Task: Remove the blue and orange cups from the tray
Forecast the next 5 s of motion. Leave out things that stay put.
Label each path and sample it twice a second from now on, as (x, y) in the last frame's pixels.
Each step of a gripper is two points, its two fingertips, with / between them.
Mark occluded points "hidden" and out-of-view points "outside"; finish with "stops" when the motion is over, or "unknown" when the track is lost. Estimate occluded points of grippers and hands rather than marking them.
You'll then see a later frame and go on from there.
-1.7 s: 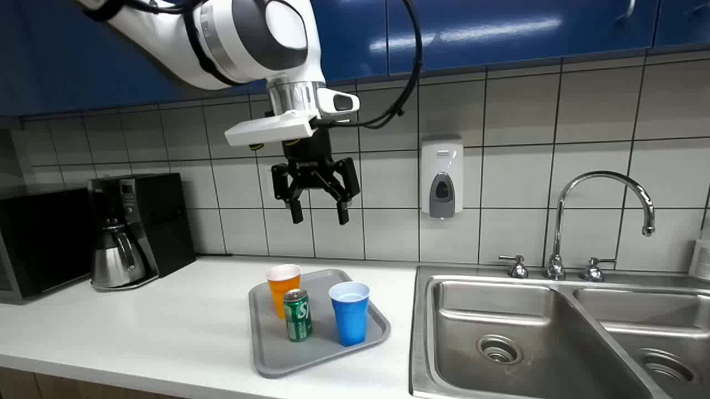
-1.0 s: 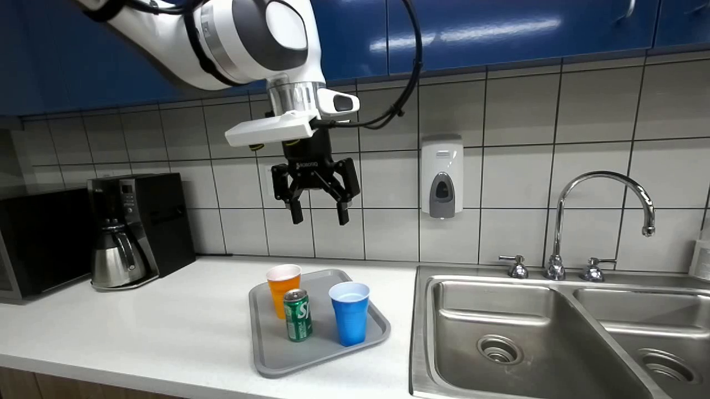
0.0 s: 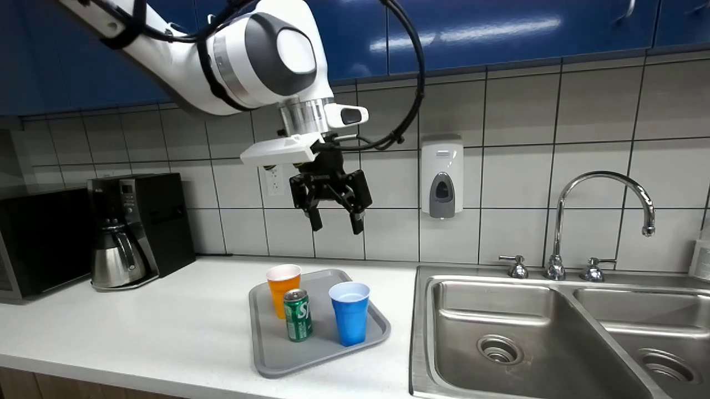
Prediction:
gripper: (359, 232)/(319, 230) (376, 247)/(339, 245) (383, 262)/(347, 260) (387, 271)/(353, 269) (385, 281)/(351, 279) (386, 291)/(353, 288) (388, 302)/(355, 298) (383, 309)/(353, 301) (376, 311)/(364, 307) (369, 305)/(367, 305) (367, 299)/(365, 298)

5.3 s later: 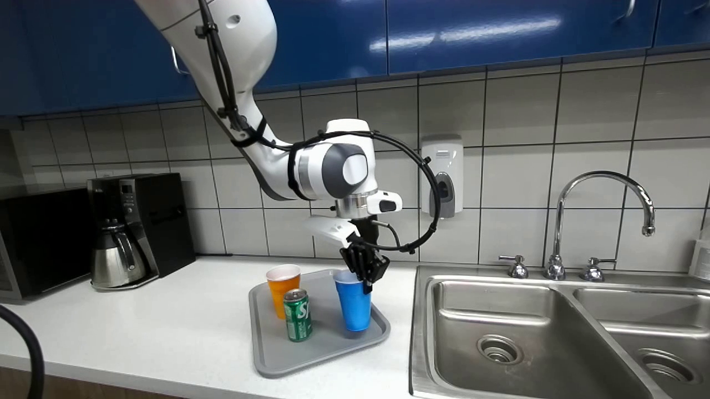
blue plastic cup: (354, 299) (358, 296) (364, 301) (370, 306) (375, 314) (378, 322) (379, 334) (380, 343) (384, 346) (388, 348) (389, 348)
gripper: (369, 294)/(367, 293) (373, 290)/(372, 290) (384, 297)/(382, 296) (389, 302)/(387, 301) (395, 309)/(393, 309) (398, 318)/(396, 317) (399, 330)/(397, 329) (401, 338)/(399, 337) (412, 339)/(391, 330) (424, 326)/(384, 309) (425, 306)/(385, 292)

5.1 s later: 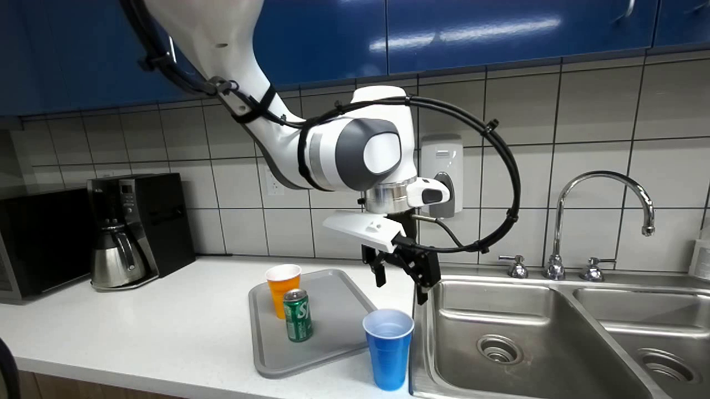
gripper: (423, 302)/(383, 288) (401, 283)/(363, 273) (376, 268)/(340, 262) (356, 259)/(322, 254) (340, 258)/(308, 253) (330, 259)/(299, 255) (320, 266)/(290, 263) (316, 272)/(286, 269) (317, 277)/(287, 274) (314, 282)/(291, 280) (305, 284)/(300, 284)

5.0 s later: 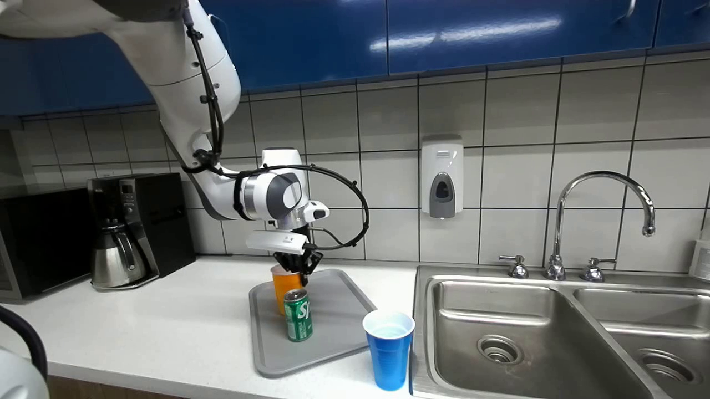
orange plastic cup: (288, 289) (288, 286) (284, 282) (274, 276) (264, 271) (249, 272) (235, 278) (227, 287) (222, 296) (219, 305) (221, 305)
gripper: (305, 284)/(300, 284) (304, 281)/(302, 281) (301, 276)/(300, 276) (292, 267)/(291, 267) (280, 264)/(279, 264) (265, 265)/(264, 265) (251, 271)/(250, 271) (242, 281)/(241, 281) (238, 290)/(237, 290) (237, 296)/(235, 296) (242, 299)/(228, 297)

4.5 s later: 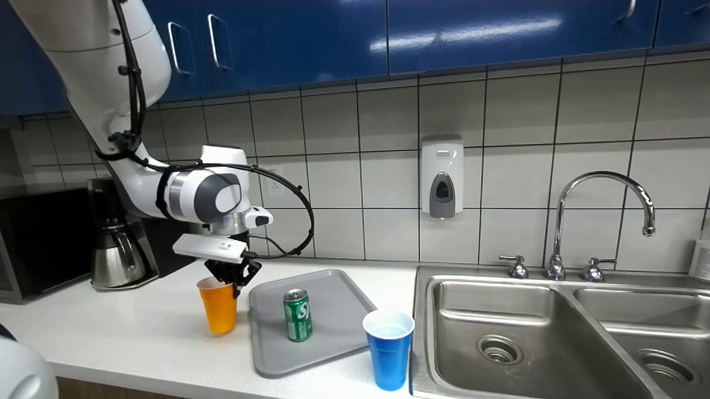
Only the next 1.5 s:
gripper: (237, 295)/(236, 295) (242, 299)/(228, 297) (251, 292)/(218, 289) (252, 280)/(216, 277)

